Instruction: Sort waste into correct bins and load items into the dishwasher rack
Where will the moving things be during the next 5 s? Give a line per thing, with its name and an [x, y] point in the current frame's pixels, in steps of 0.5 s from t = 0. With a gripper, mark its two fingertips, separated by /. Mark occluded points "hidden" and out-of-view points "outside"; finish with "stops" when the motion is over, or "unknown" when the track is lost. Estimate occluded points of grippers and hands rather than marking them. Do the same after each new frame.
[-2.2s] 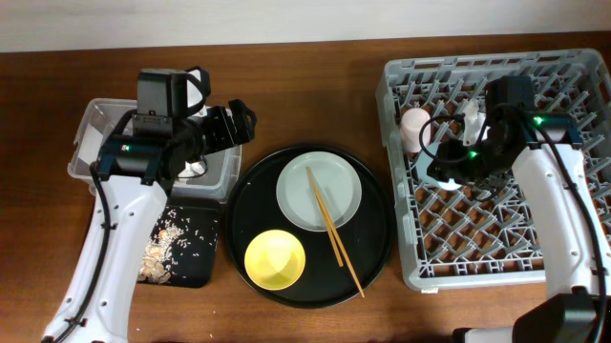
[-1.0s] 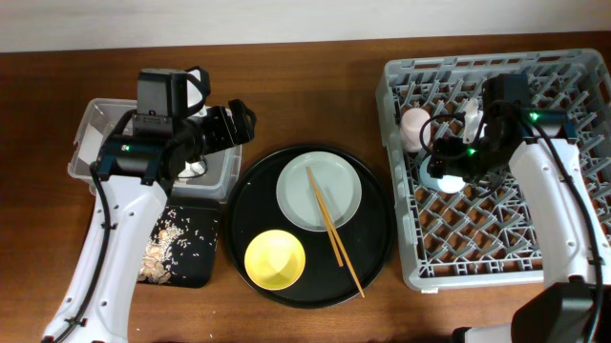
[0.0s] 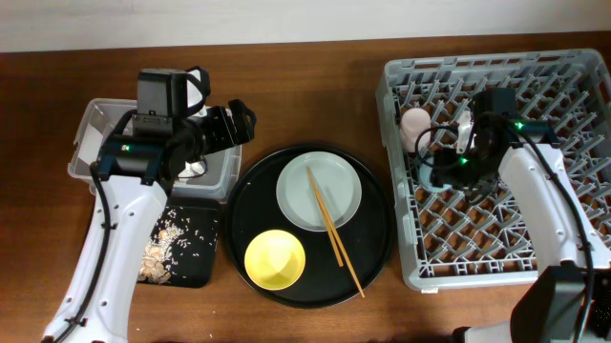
wooden chopstick: [340, 245] [340, 245] [340, 245] [340, 245] [340, 245] [349, 236] [397, 189] [445, 143] [463, 138] [459, 150] [459, 150]
robot's right gripper: [431, 179]/[459, 183] [446, 155]/[447, 155] [417, 175]/[427, 176] [348, 251]/[362, 245] [348, 258]/[362, 252] [345, 264]/[356, 258] [348, 254]/[349, 254] [495, 131]/[495, 131] [464, 138]/[481, 135] [339, 179]/[367, 171] [313, 212]/[324, 208]

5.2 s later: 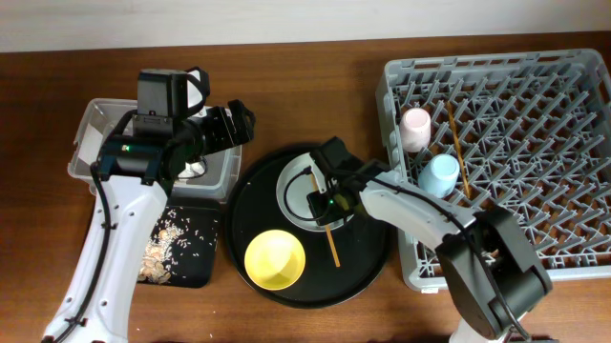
wooden chopstick: [324, 216] [326, 218] [460, 137] [460, 151] [460, 156] stops
yellow bowl: [275, 259] [275, 259] [275, 259] [275, 259] [275, 259] [275, 258] [275, 257] [364, 125] [459, 82] [480, 96] [483, 107]
robot's left gripper: [208, 131]/[252, 117] [208, 131]/[252, 117] [208, 131]/[252, 117] [208, 131]/[252, 117] [179, 119]/[224, 101] [79, 163]/[118, 128] stops
robot's right gripper: [314, 213]/[325, 209] [320, 215]/[320, 214] [456, 133]/[457, 133] [445, 142]/[475, 140] [295, 225]/[316, 207] [243, 277]/[254, 260] [257, 278]/[258, 277] [357, 138]/[357, 138] [465, 87]/[465, 87] [486, 104]/[489, 107] [494, 97]/[512, 104]

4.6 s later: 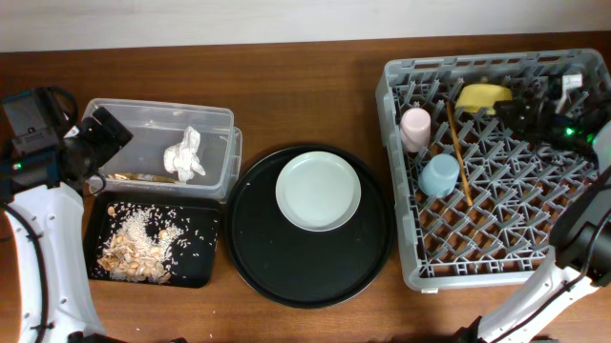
pale grey plate: [319, 191] [319, 191] [319, 191] [321, 192] [326, 196] [338, 192] [437, 150] [471, 150] [465, 160] stops
robot's right gripper: [496, 105]/[498, 111] [450, 101]/[476, 100] [290, 210]/[312, 188] [285, 225]/[302, 210] [295, 223]/[295, 222] [302, 216]/[302, 216] [475, 149]/[475, 149] [470, 145]/[470, 145] [468, 146]/[478, 143] [402, 88]/[444, 73] [358, 106]/[399, 83]

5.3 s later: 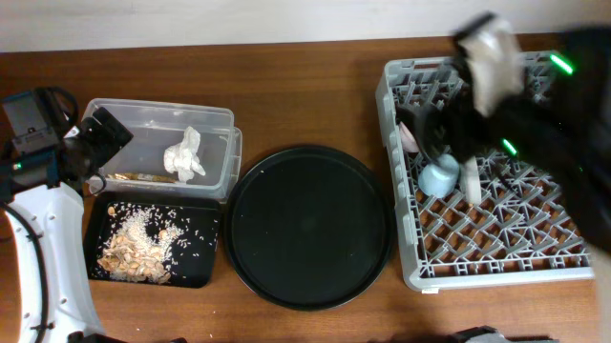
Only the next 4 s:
robot's left gripper: [80, 164]/[119, 128] [79, 164]/[118, 128] [79, 164]/[118, 128] [79, 164]/[118, 128] [107, 175]/[164, 151] [136, 214]/[180, 200] [147, 223]/[195, 214] [155, 218]/[208, 218] [155, 218]/[208, 218]
robot's right gripper: [402, 114]/[459, 75] [420, 219]/[480, 192] [411, 214]/[458, 203] stops

